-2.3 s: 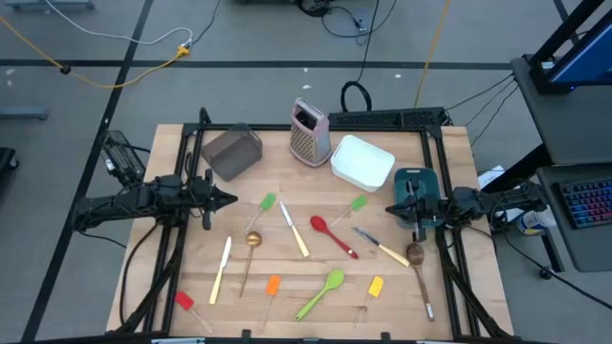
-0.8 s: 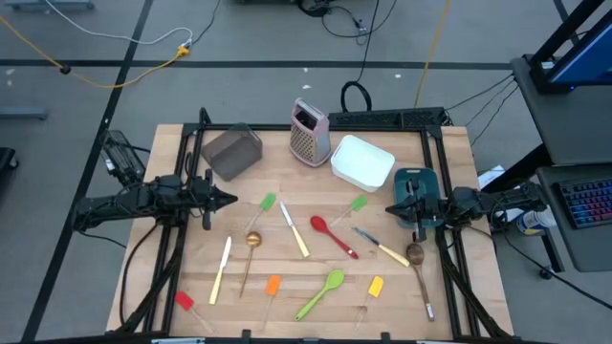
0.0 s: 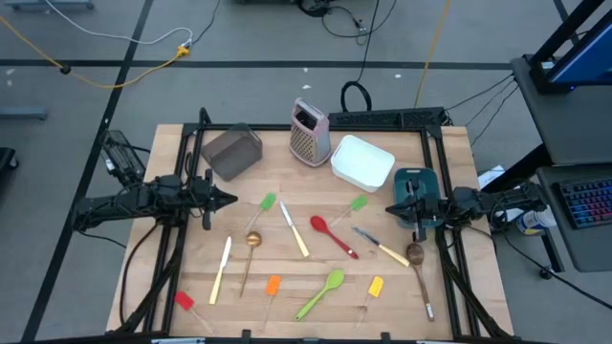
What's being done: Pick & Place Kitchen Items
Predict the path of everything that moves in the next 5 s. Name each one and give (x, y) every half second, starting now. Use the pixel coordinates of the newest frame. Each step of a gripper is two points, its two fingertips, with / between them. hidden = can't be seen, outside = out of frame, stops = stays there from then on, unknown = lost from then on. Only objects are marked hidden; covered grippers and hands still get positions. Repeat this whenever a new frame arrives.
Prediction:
robot's left gripper: (238, 199)/(238, 200) (238, 198)/(238, 200) (238, 198)/(238, 199) (235, 184)/(236, 185) (231, 173)/(231, 175) (237, 167)/(239, 178) (256, 168)/(257, 180) (274, 178)/(275, 190) (273, 191)/(277, 201) (272, 197)/(277, 205) (268, 196)/(274, 203)
robot's right gripper: (386, 211)/(386, 211) (386, 211)/(386, 211) (389, 207)/(389, 207) (395, 193)/(395, 193) (394, 194)/(395, 188) (392, 193)/(393, 185) (367, 188)/(369, 180) (360, 192)/(362, 184) (358, 196)/(359, 189) stops

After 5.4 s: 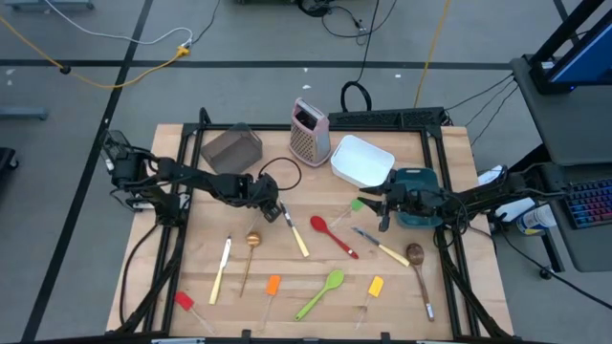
green silicone spatula with clear handle: (261, 211) (260, 211) hidden hidden hidden (237, 160) (238, 159) (239, 157) hidden hidden hidden
robot's left gripper: (268, 197)/(273, 204) (272, 200)/(272, 201) (268, 168)/(269, 170) (253, 138)/(254, 140) (249, 134)/(250, 136) (246, 143)/(248, 144) (244, 140)/(247, 144) (248, 136)/(252, 140) (260, 147)/(264, 152) (268, 162)/(271, 167) (270, 164)/(273, 169)
robot's right gripper: (358, 196)/(359, 189) (358, 196)/(359, 189) (358, 196)/(359, 189) (358, 196)/(359, 189) (358, 196)/(359, 189) (358, 196)/(359, 189) (358, 196)/(359, 189) (358, 196)/(359, 189) (358, 198)/(360, 189) (360, 200)/(360, 189) (330, 218)/(328, 205)

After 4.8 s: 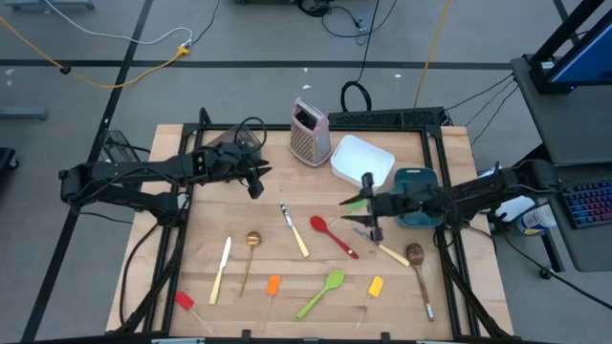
green silicone brush with clear handle: (349, 210) (349, 210) (349, 210) (349, 210) (349, 210) (349, 210) (349, 210) (348, 210) (343, 208) (336, 204) (331, 201)
robot's left gripper: (270, 163)/(273, 168) (270, 164)/(272, 169) (271, 162)/(274, 168) (273, 160)/(275, 166) (273, 161)/(275, 166) (273, 161)/(275, 166) (273, 161)/(275, 166) (273, 161)/(275, 166) (273, 161)/(275, 166) (291, 175)/(292, 181) (311, 195)/(312, 200)
robot's right gripper: (340, 215)/(338, 204) (330, 218)/(329, 205) (341, 211)/(340, 200) (349, 211)/(347, 200) (358, 211)/(355, 198) (359, 212)/(354, 198) (368, 213)/(363, 202) (366, 211)/(365, 208) (345, 203)/(344, 202) (332, 200)/(332, 198) (333, 200)/(333, 199)

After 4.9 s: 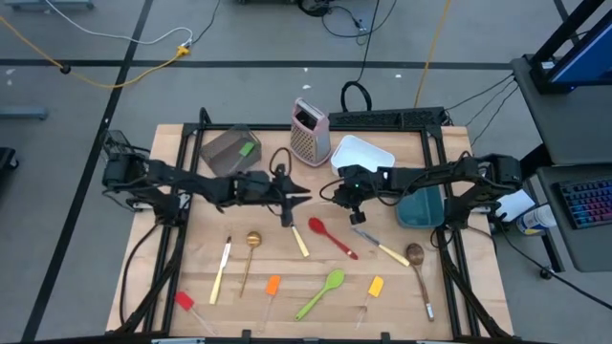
green silicone brush with clear handle: (331, 201) (330, 201) (329, 200) (326, 199) (323, 198) (321, 197) (318, 195) (306, 191) (275, 170) (247, 154) (239, 149)
robot's left gripper: (311, 192)/(312, 198) (311, 197)/(312, 203) (310, 200)/(311, 206) (310, 197)/(311, 205) (309, 196)/(310, 204) (310, 198)/(310, 199) (309, 195)/(309, 195) (302, 192)/(302, 192) (271, 174)/(271, 175) (236, 157)/(236, 157) (225, 148)/(225, 149)
robot's right gripper: (333, 201)/(332, 199) (333, 200)/(332, 199) (333, 200)/(333, 199) (333, 200)/(333, 199) (332, 200)/(332, 198) (329, 198)/(329, 196) (330, 200)/(328, 194) (330, 200)/(328, 189) stops

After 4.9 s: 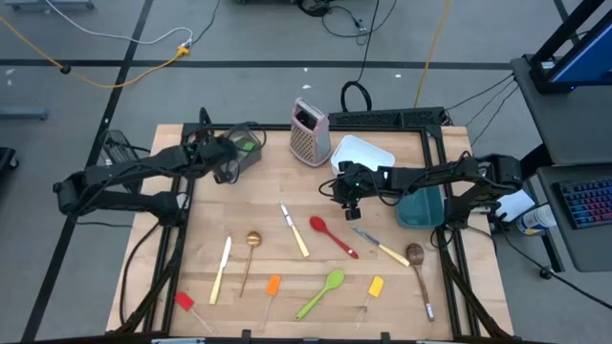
robot's left gripper: (225, 147)/(225, 147) (229, 145)/(229, 146) (220, 138)/(219, 145) (227, 137)/(224, 149) (218, 148)/(219, 160) (233, 151)/(239, 164) (255, 194)/(259, 207) (269, 240)/(273, 253) (251, 263)/(261, 273) (212, 295)/(227, 301) (201, 316)/(216, 321)

